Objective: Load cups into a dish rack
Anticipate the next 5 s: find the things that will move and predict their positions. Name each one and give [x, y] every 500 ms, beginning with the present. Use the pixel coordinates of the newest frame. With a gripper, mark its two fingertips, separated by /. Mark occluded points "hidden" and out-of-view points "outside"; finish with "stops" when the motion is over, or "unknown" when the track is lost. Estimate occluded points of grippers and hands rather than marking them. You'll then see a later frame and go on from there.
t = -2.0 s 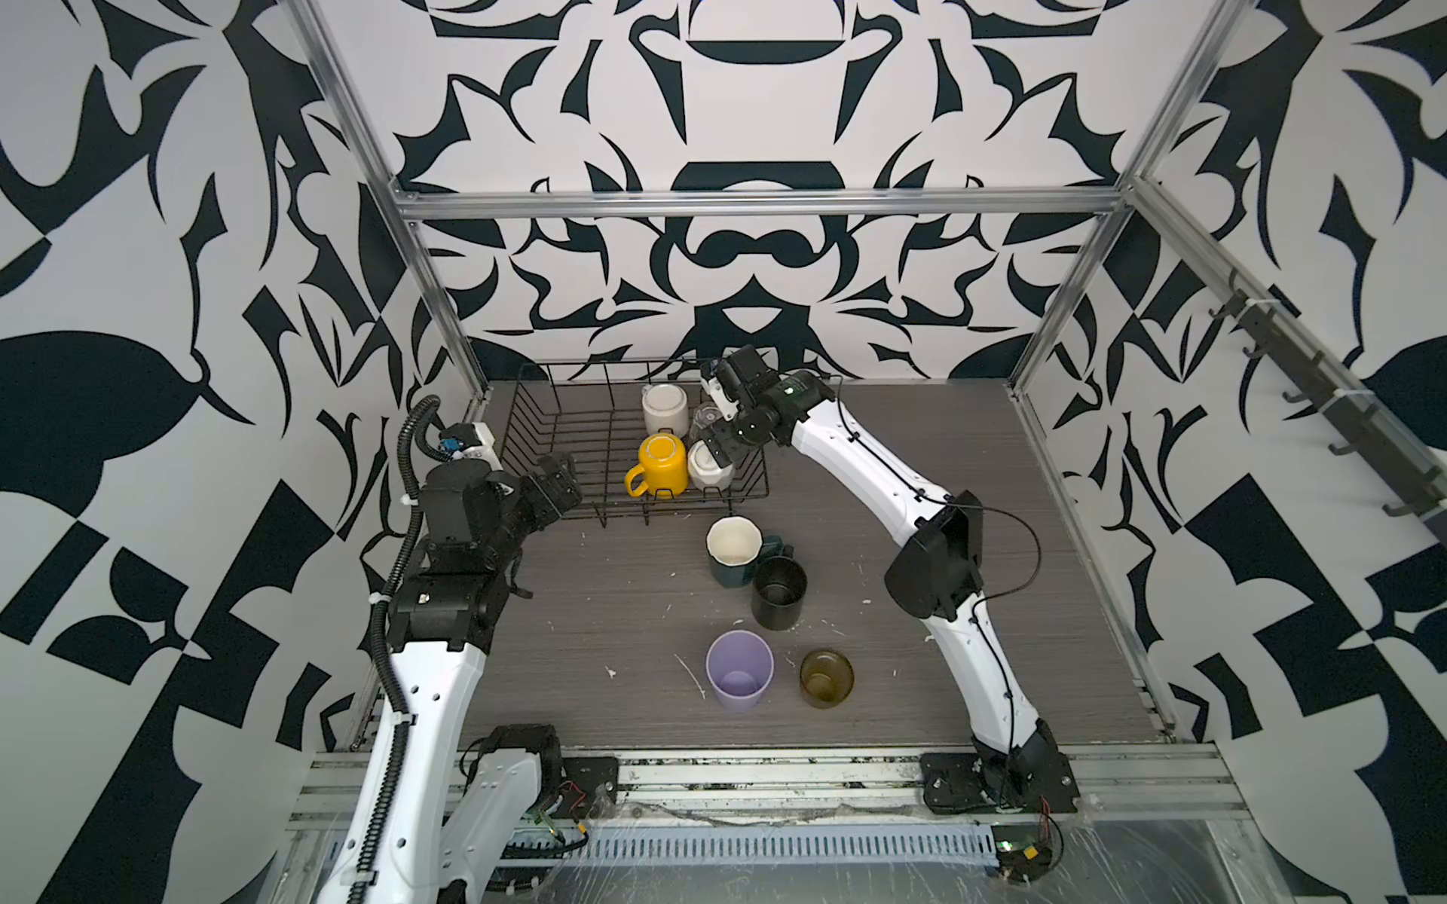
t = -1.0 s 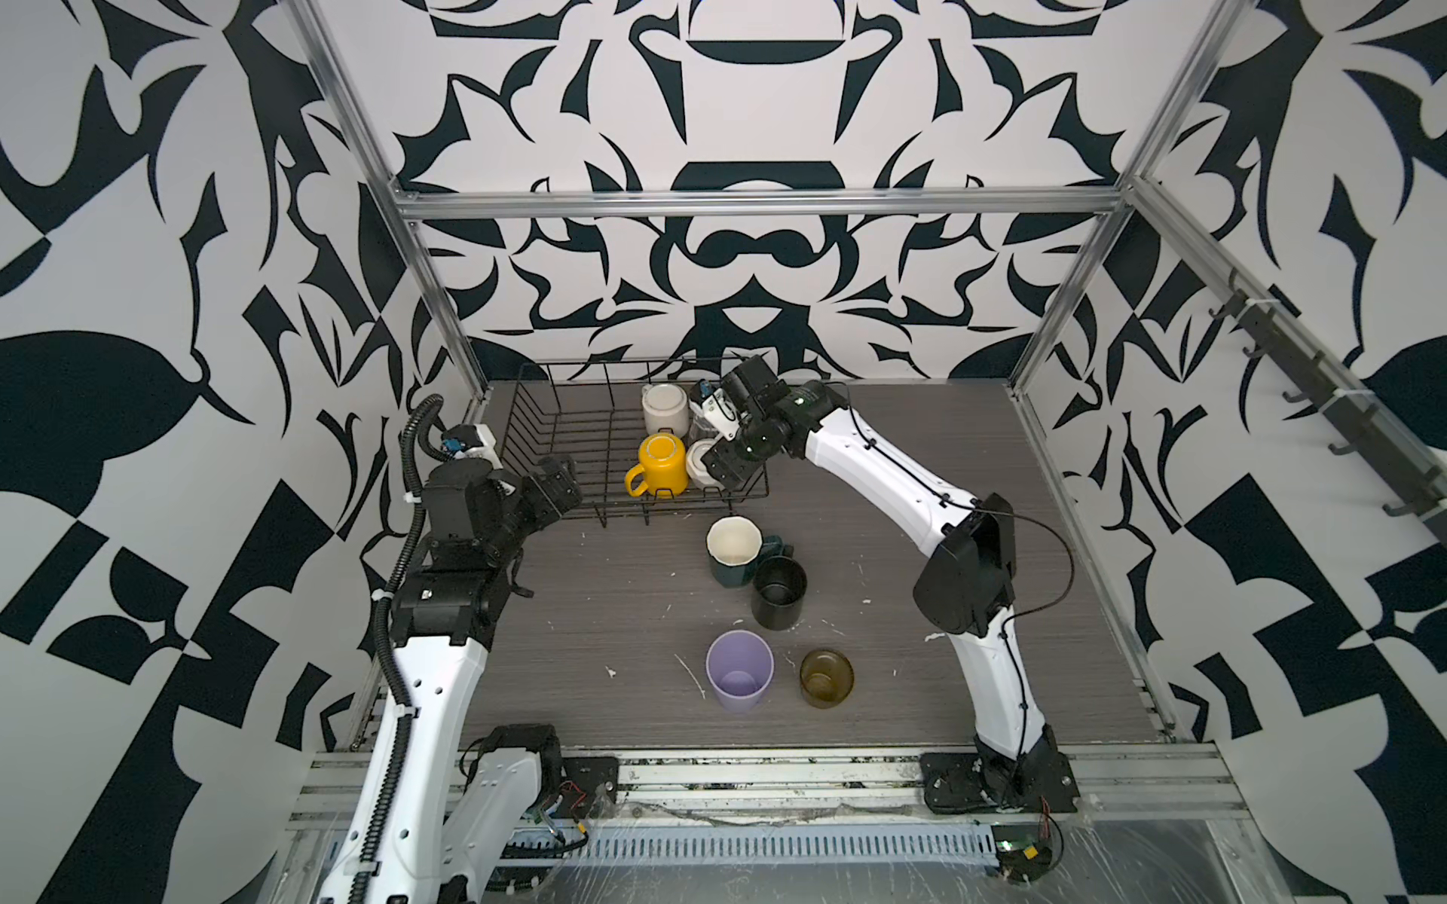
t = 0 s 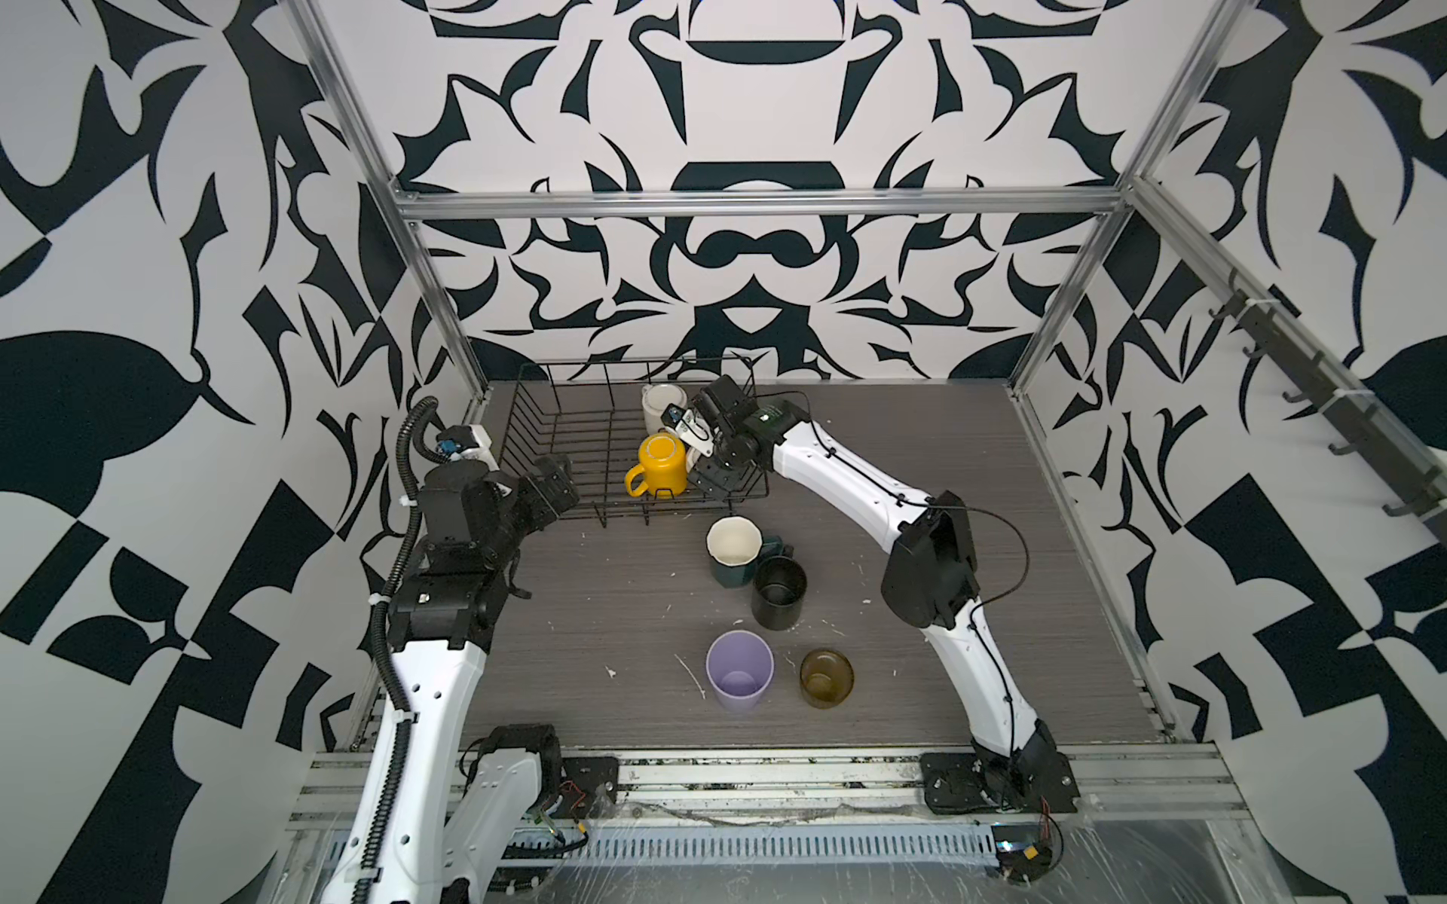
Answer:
right gripper: [701, 472]/[721, 490] [696, 468]/[717, 486] [692, 463]/[715, 484] [689, 460]/[711, 482] [686, 457]/[708, 480] [684, 457]/[706, 478] [689, 462]/[711, 485] [686, 465]/[711, 488] [686, 461]/[710, 484] [701, 457]/[722, 478] [751, 457]/[768, 484]

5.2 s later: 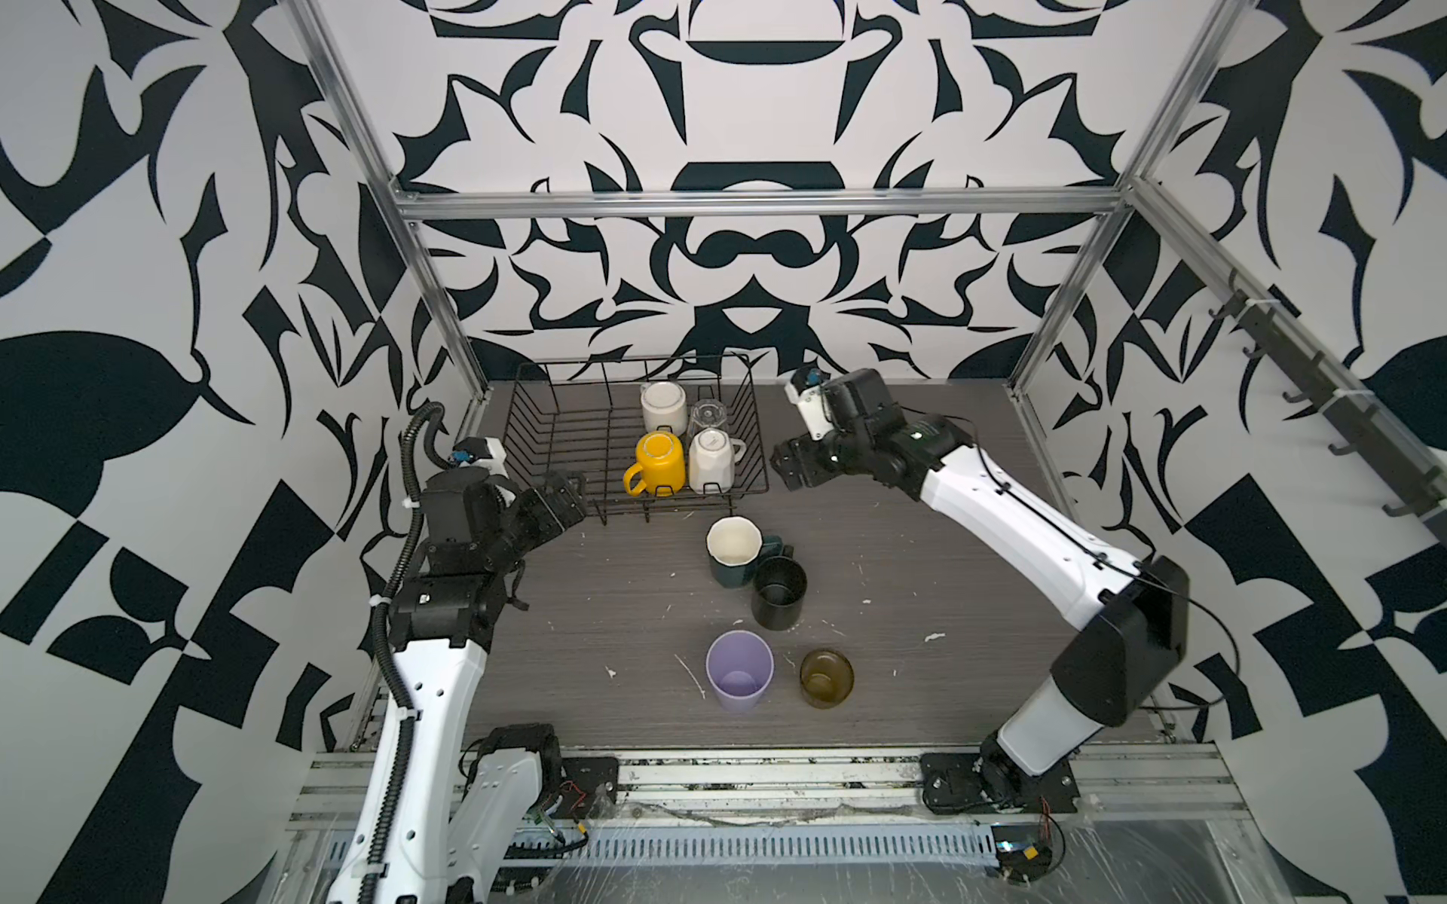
amber glass cup: [825, 678] [825, 678] [825, 678] [825, 678] [842, 664] [827, 553] [787, 450] [737, 446] [702, 467] [684, 478] [677, 480]
left gripper: [568, 479]/[588, 513] [576, 483]/[595, 516] [576, 481]/[594, 515] [574, 479]/[592, 512] [571, 473]/[589, 505] [585, 467]/[603, 502] [619, 480]/[641, 505] [650, 496]/[682, 512] [652, 478]/[691, 516] stops
right gripper: [771, 457]/[787, 486] [824, 553]/[843, 589] [837, 622]/[857, 662] [828, 653]/[847, 688] [842, 647]/[860, 677] [835, 543]/[848, 566] [802, 444]/[811, 462] [754, 437]/[763, 455] [721, 454]/[730, 472] [705, 464]/[714, 482] [699, 466]/[708, 485]

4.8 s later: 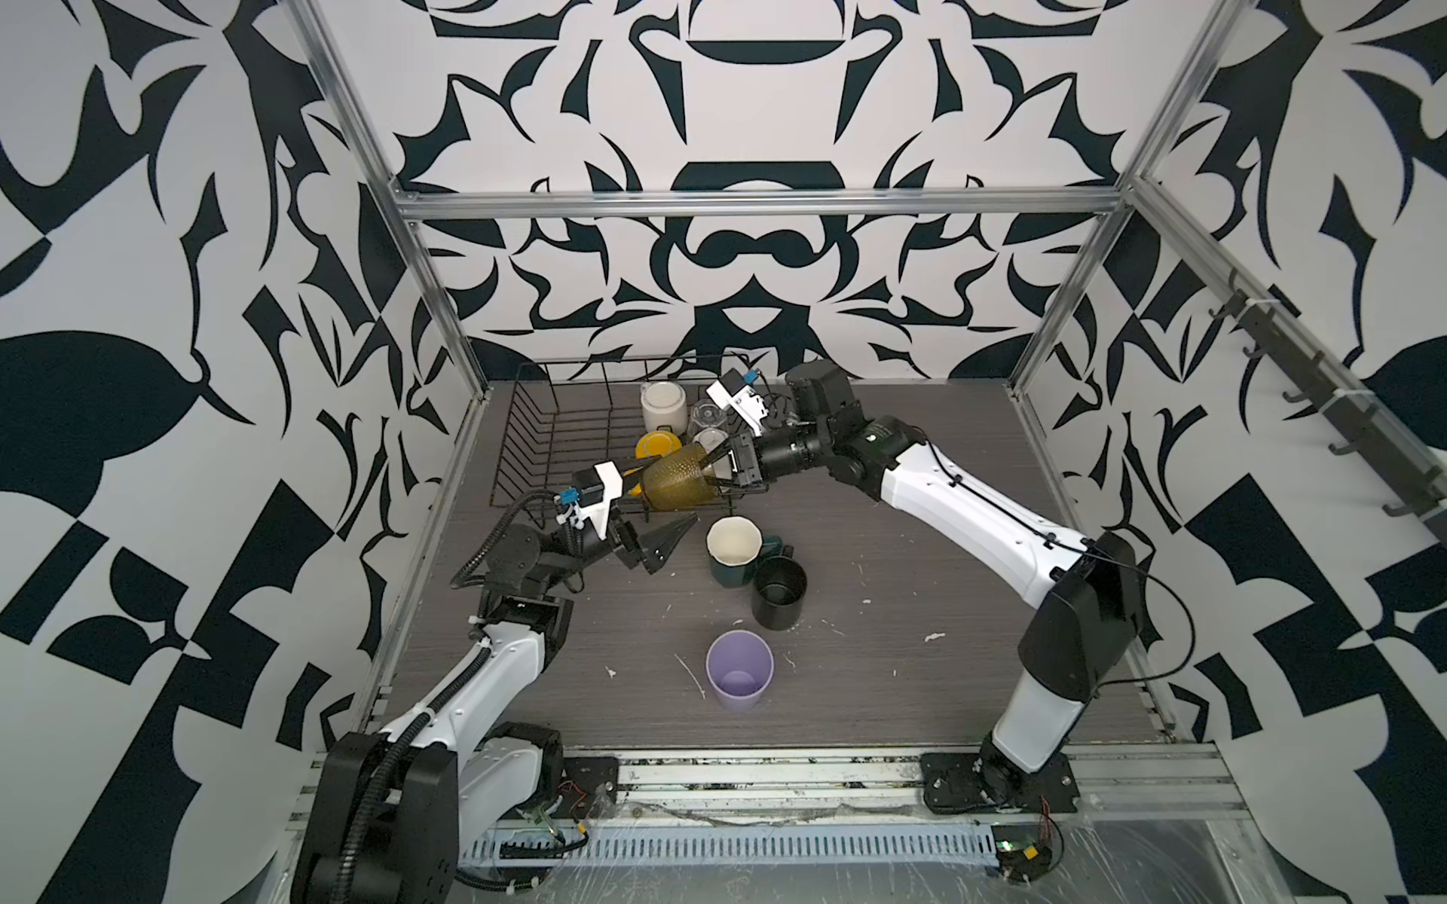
amber glass cup: [678, 479] [674, 481] [674, 481] [672, 478] [672, 475] [660, 429] [597, 368] [555, 376] [545, 401] [549, 419] [553, 425]
left gripper: [653, 470]/[696, 520] [651, 470]/[694, 513] [647, 472]/[687, 508] [647, 472]/[687, 507] [647, 472]/[687, 504] [633, 436]/[672, 459] [592, 368]/[610, 391] [555, 359]/[565, 385] [545, 384]/[560, 404] [548, 403]/[568, 418] [553, 402]/[577, 418]
right gripper: [701, 466]/[710, 484] [696, 468]/[705, 486] [696, 466]/[705, 484] [695, 462]/[705, 484] [694, 457]/[708, 488] [723, 443]/[735, 459] [794, 450]/[805, 468] [809, 482]/[824, 505] [819, 508]/[837, 533] [827, 530]/[844, 553] [830, 537]/[846, 559]

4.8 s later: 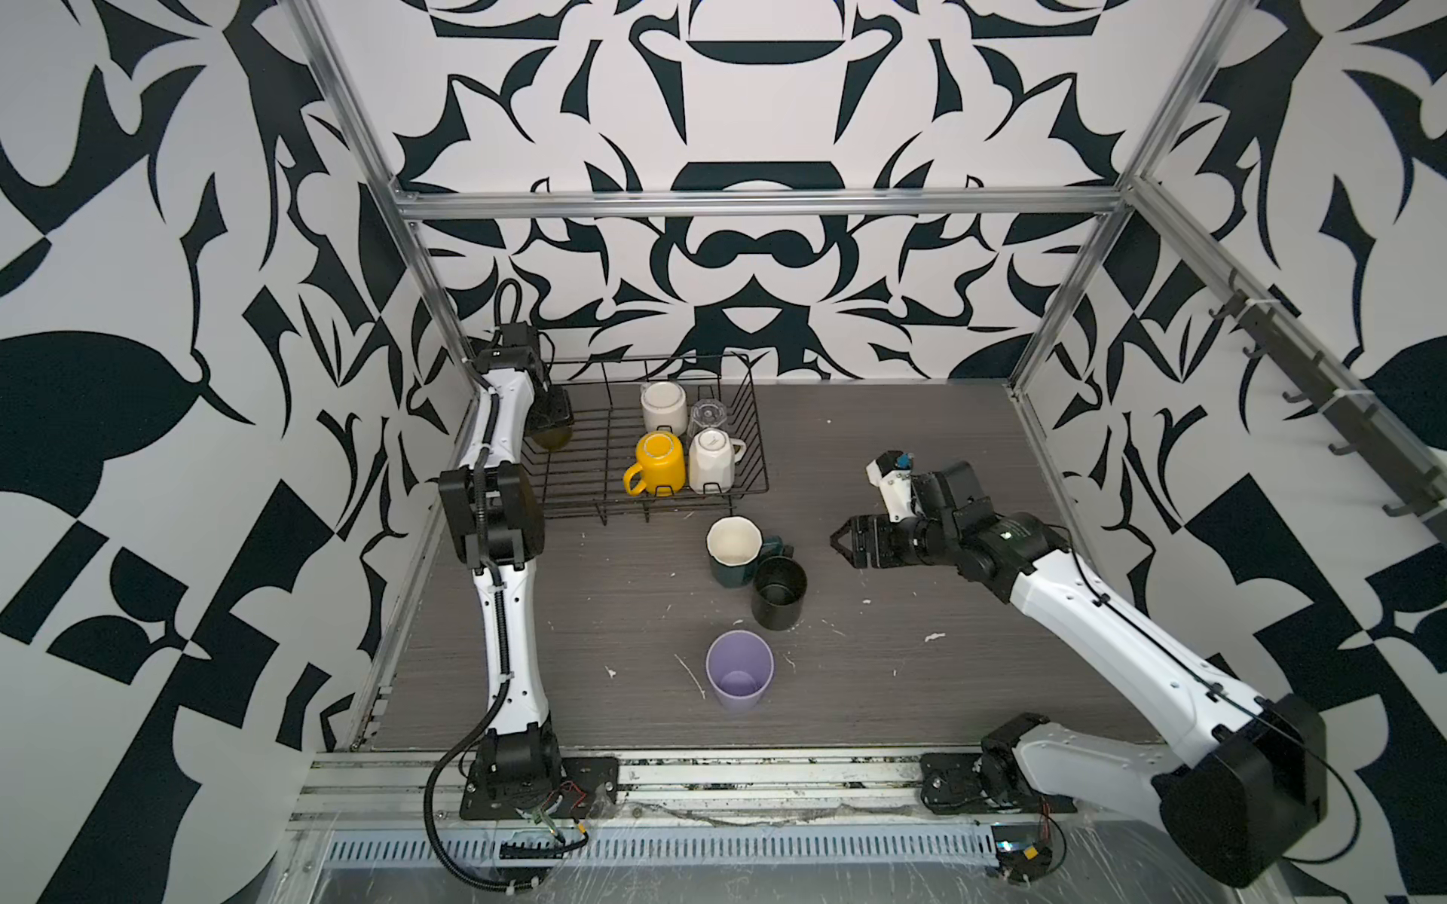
black mug: [778, 592] [778, 592] [778, 592] [778, 592] [778, 592] [778, 592] [787, 590] [834, 559] [820, 509] [785, 481] [768, 457]
left gripper: [549, 407]/[572, 420] [558, 395]/[586, 414] [555, 371]/[578, 397] [551, 347]/[571, 380] [548, 347]/[567, 386] [545, 365]/[565, 409] [545, 374]/[563, 421] [558, 390]/[576, 433] [586, 420]/[606, 465] [635, 447]/[662, 466] [647, 449]/[677, 482]
right gripper: [830, 536]/[846, 558] [830, 538]/[846, 560] [818, 545]/[832, 570] [807, 553]/[819, 579] [795, 560]/[808, 587] [783, 568]/[798, 593] [787, 570]/[803, 594] [838, 544]/[854, 571] [840, 503]/[852, 528] [812, 477]/[821, 499] [799, 451]/[806, 474]

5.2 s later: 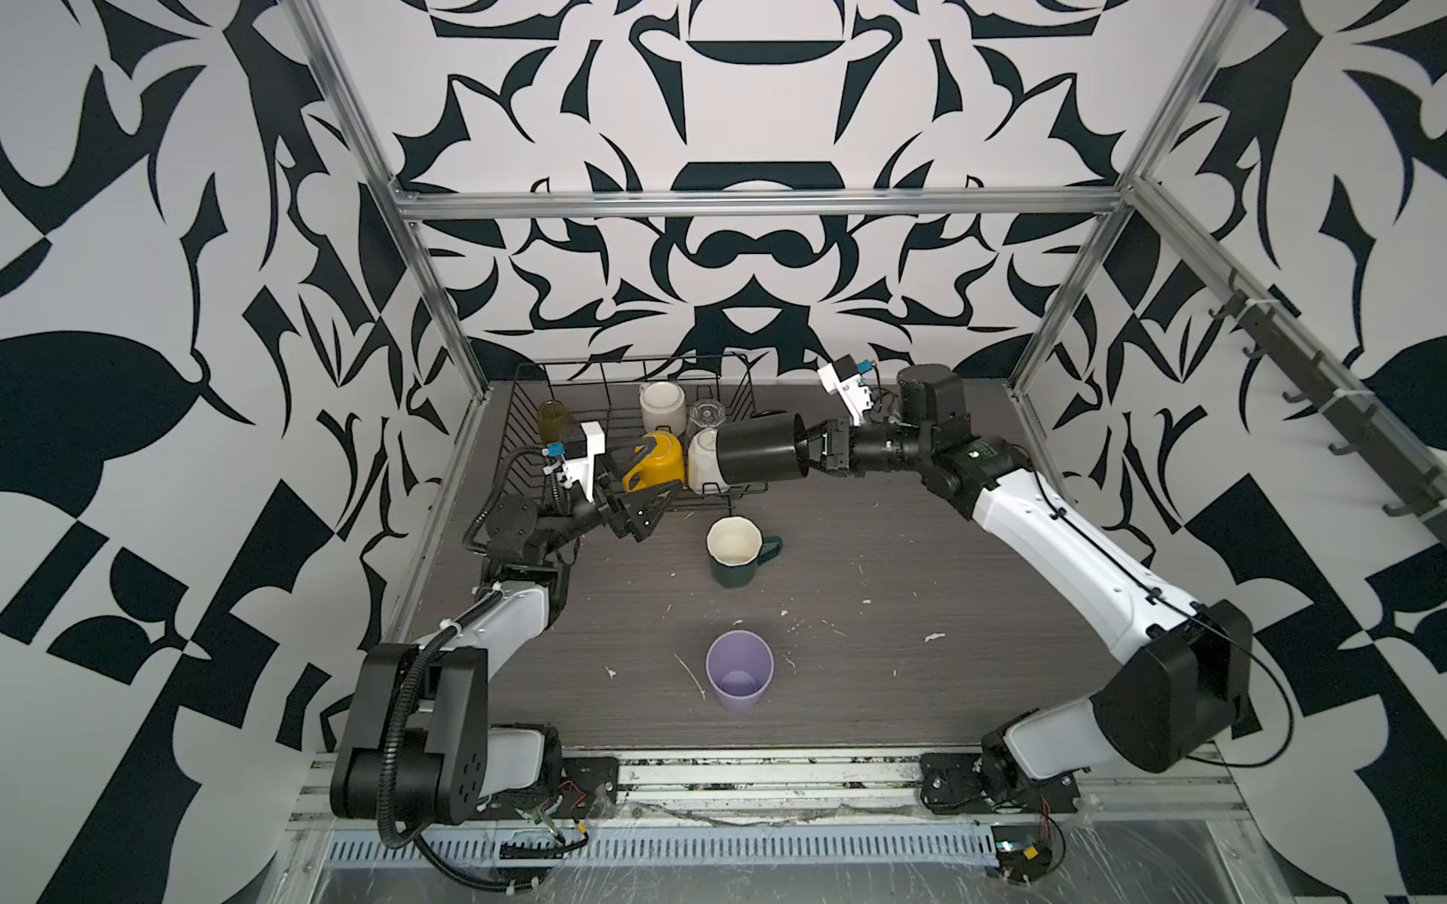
black mug: [762, 447] [753, 455] [734, 469] [718, 478] [709, 481] [703, 484] [698, 486] [695, 478] [692, 465] [690, 452] [649, 398]
left gripper: [651, 450]/[683, 488] [657, 459]/[687, 494] [676, 472]/[705, 513] [679, 469]/[717, 519] [678, 466]/[719, 520] [677, 466]/[716, 520] [677, 467]/[712, 517] [676, 462]/[707, 508] [673, 451]/[703, 496] [669, 441]/[699, 484] [633, 393]/[662, 425]
right gripper: [794, 441]/[800, 463] [784, 446]/[793, 467] [764, 458]/[773, 479] [749, 465]/[758, 485] [741, 467]/[750, 488] [735, 471]/[744, 491] [728, 470]/[740, 498] [733, 465]/[746, 495] [744, 461]/[756, 484] [755, 457]/[766, 472] [787, 457]/[803, 475]

